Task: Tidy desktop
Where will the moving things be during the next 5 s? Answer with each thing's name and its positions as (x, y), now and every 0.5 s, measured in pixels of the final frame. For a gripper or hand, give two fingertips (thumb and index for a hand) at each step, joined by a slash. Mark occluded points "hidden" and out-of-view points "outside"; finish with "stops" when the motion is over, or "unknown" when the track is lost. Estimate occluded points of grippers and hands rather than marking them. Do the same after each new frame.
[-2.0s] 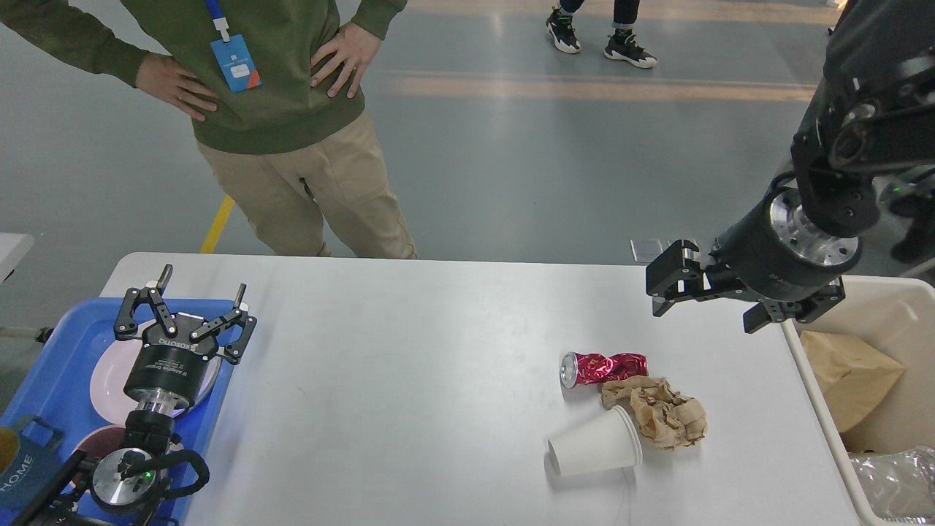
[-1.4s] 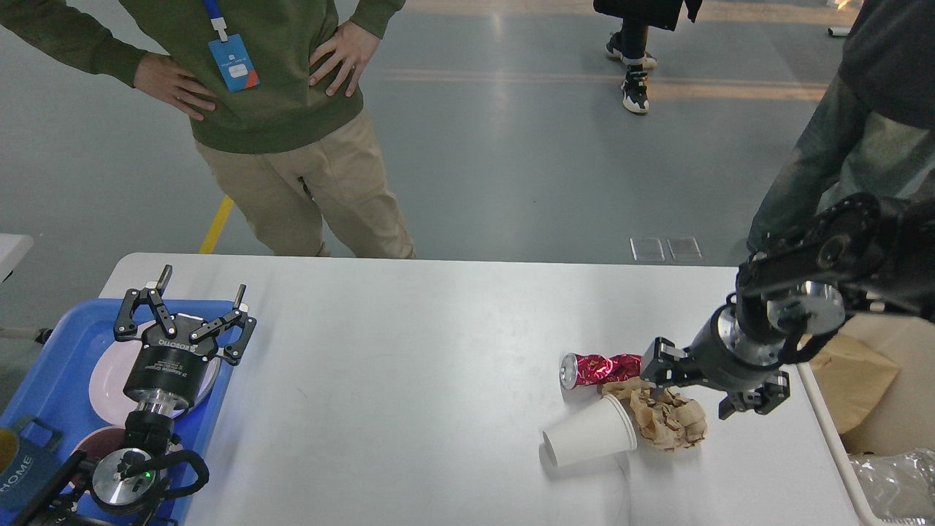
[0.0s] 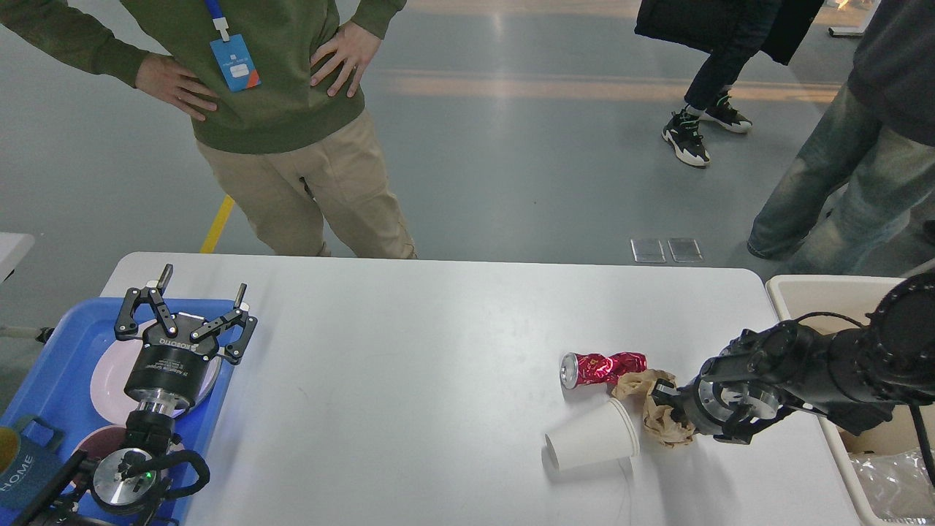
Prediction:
crumpled brown paper: (660, 408) (685, 393) (727, 350) (785, 320) (866, 364) (924, 426) hidden hidden hidden hidden hidden
hand on the left: (193, 75)/(218, 96) (192, 75)/(217, 96) (191, 75)/(216, 96) (193, 75)/(218, 96) (190, 75)/(214, 97) (189, 75)/(214, 97) (190, 75)/(215, 96) (190, 75)/(215, 96) (187, 75)/(212, 97) (222, 70)/(243, 87) (253, 67)/(266, 80)
hand on the right: (313, 61)/(311, 85) (311, 61)/(309, 85) (310, 61)/(308, 85) (311, 61)/(310, 85) (309, 62)/(307, 85) (308, 63)/(306, 85) (308, 63)/(307, 85) (308, 63)/(307, 85) (305, 63)/(305, 85) (322, 39)/(326, 62) (332, 24)/(340, 48)
robot's right gripper: (682, 425)/(682, 425) (702, 433)/(702, 433) (769, 355)/(769, 355) (812, 346)/(812, 346) outside outside (922, 482)/(922, 482) (885, 459)/outside (877, 420)/outside (789, 330)/(870, 348) (697, 315)/(792, 320)

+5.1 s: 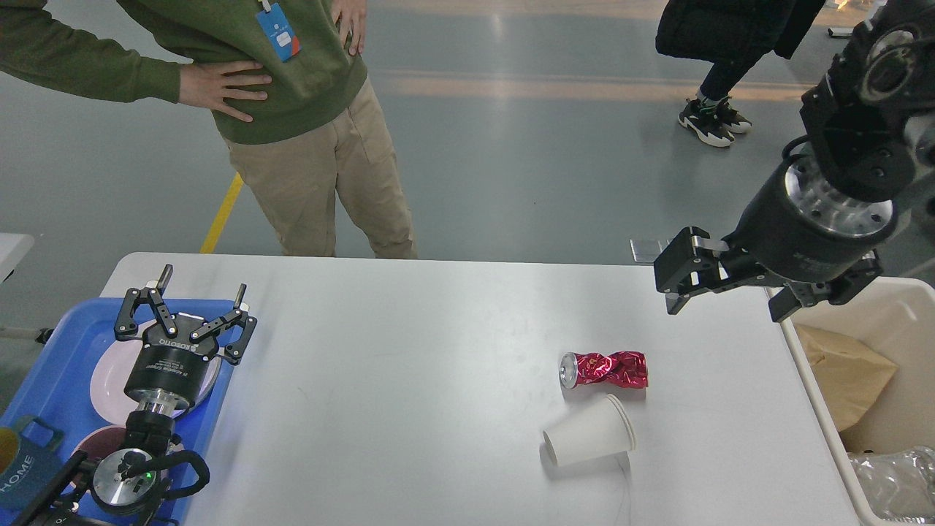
white paper cup: (590, 432) (593, 438) (590, 434) (593, 438) (593, 441) (591, 447) (596, 452) (647, 430) (748, 380) (859, 343) (899, 404)
hand on the left: (260, 66)/(272, 79) (206, 66)/(224, 83) (192, 64)/(212, 86) (200, 70)/(220, 90) (194, 73)/(216, 93) stops
hand on the right: (335, 20)/(343, 45) (311, 45)/(313, 73) (304, 58)/(305, 83) (312, 57)/(313, 83) (307, 58)/(310, 85) (307, 58)/(310, 85) (307, 58)/(310, 85) (308, 58)/(311, 85) (308, 61)/(314, 86) (303, 76)/(323, 90) (261, 78)/(288, 88)
robot's right gripper: (679, 306)/(775, 310) (668, 316)/(762, 322) (619, 335)/(686, 380) (579, 368)/(611, 431) (585, 412)/(613, 469) (589, 437)/(597, 454) (599, 446)/(599, 446) (655, 419)/(655, 419) (746, 365)/(746, 365) (859, 314)/(859, 314) outside

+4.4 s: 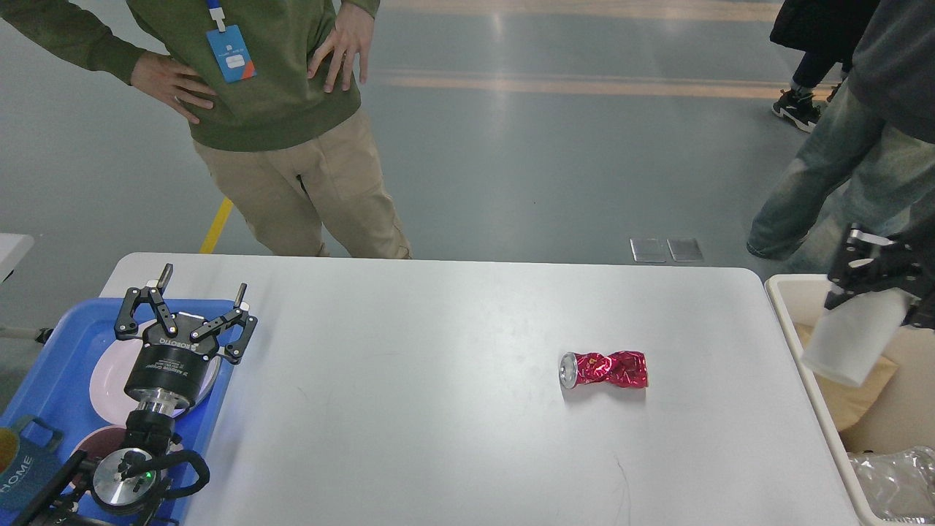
white paper cup: (855, 336) (894, 397) (929, 450) (922, 446) hidden hidden hidden hidden hidden hidden hidden
hand on the right: (308, 76)/(327, 91) (266, 78)/(292, 88) (229, 79)/(262, 86) outside outside outside outside outside outside outside outside
robot's right gripper: (834, 317)/(834, 317) outside outside (916, 464)/(917, 464) (881, 436)/outside (900, 420)/outside (848, 348)/(926, 375) (742, 302)/(834, 310) (686, 317)/(778, 317) (645, 289)/(717, 326) (611, 317)/(639, 374)

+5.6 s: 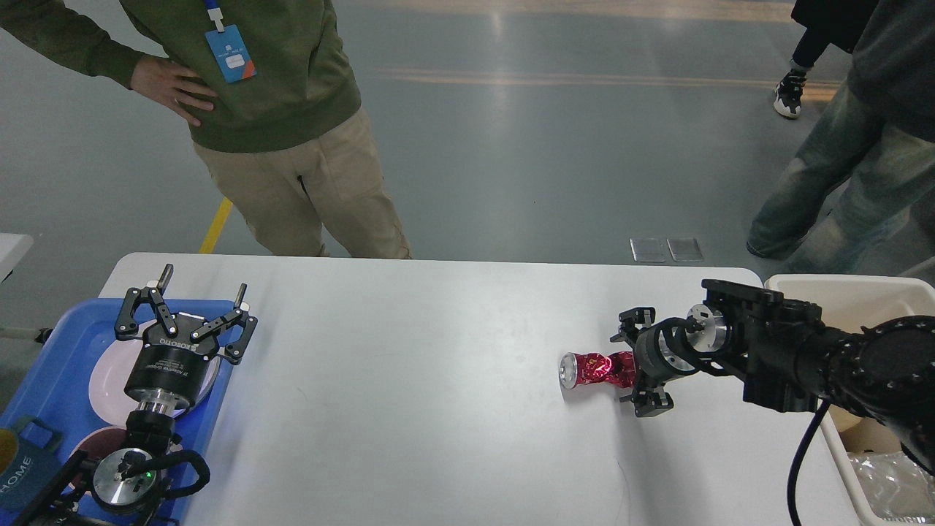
crushed red can: (605, 370) (605, 370) (609, 389) (619, 389) (664, 383) (774, 385) (838, 369) (930, 401) (915, 466) (891, 467) (868, 457)
robot's right gripper: (611, 344)/(621, 398) (615, 348)/(624, 395) (618, 382)/(618, 382) (627, 381)/(627, 381) (657, 366)/(657, 366) (751, 362)/(751, 362) (808, 334)/(808, 334) outside (925, 428)/(925, 428) (883, 417)/outside (905, 395)/outside

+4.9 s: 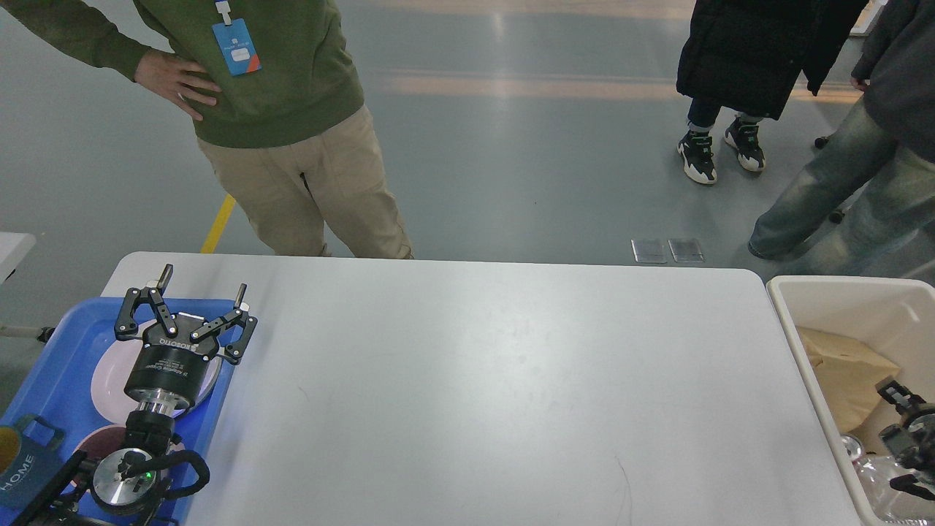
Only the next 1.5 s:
hand on the right: outside (279, 162)/(301, 168) (260, 35)/(298, 48) outside
robot's right gripper: (891, 402)/outside (902, 350)/(926, 408) (873, 251)/(822, 293) (842, 249)/(774, 277)

